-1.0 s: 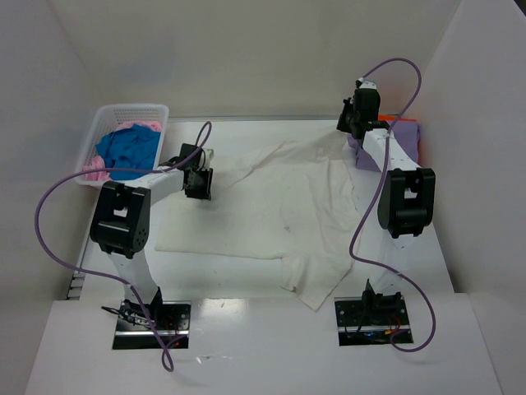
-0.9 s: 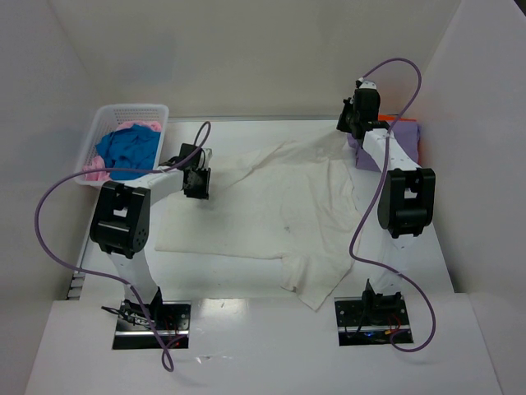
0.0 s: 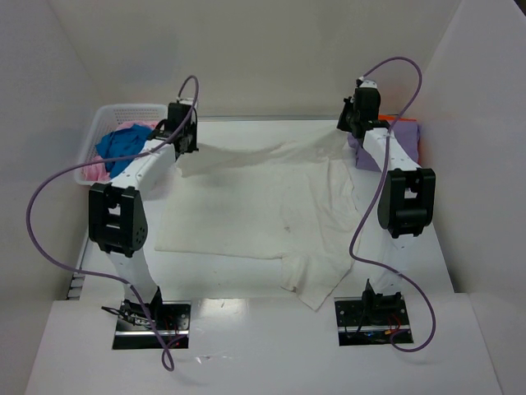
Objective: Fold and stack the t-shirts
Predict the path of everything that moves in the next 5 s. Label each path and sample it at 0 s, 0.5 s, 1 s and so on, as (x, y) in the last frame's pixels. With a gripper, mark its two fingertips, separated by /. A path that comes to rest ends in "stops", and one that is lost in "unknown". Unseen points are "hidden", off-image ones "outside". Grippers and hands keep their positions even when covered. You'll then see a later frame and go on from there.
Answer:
white t-shirt: (265, 206) (261, 199) (264, 193) (261, 209) (261, 209) (261, 209) (261, 209) (261, 209) (263, 203) (262, 199) (260, 195)
robot's left gripper: (188, 145)/(188, 145) (169, 127)/(169, 127) (175, 126)/(175, 126) (177, 131)/(177, 131) (179, 131)/(179, 131) (179, 131)/(179, 131) (180, 132)/(180, 132) (180, 133)/(180, 133) (178, 132)/(178, 132) (177, 127)/(177, 127) (177, 123)/(177, 123)
robot's right gripper: (342, 121)/(342, 121) (343, 116)/(343, 116) (342, 99)/(342, 99) (317, 154)/(319, 155) (310, 150)/(334, 155) (299, 177)/(319, 181) (298, 179)/(311, 182) (298, 179)/(303, 180) (306, 162)/(306, 162) (320, 97)/(320, 97) (324, 99)/(324, 99)

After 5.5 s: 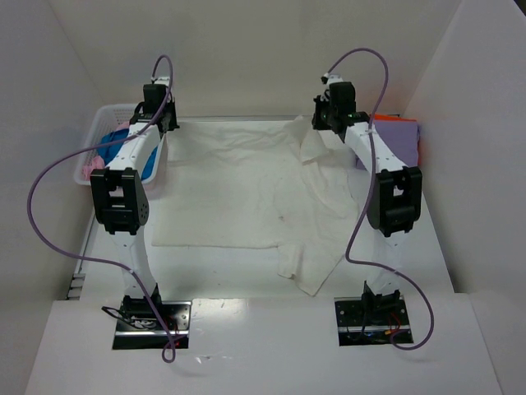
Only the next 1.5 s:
robot's right gripper: (312, 124)/(312, 124) (276, 164)/(293, 162) (296, 166)/(312, 167) (294, 175)/(309, 177)

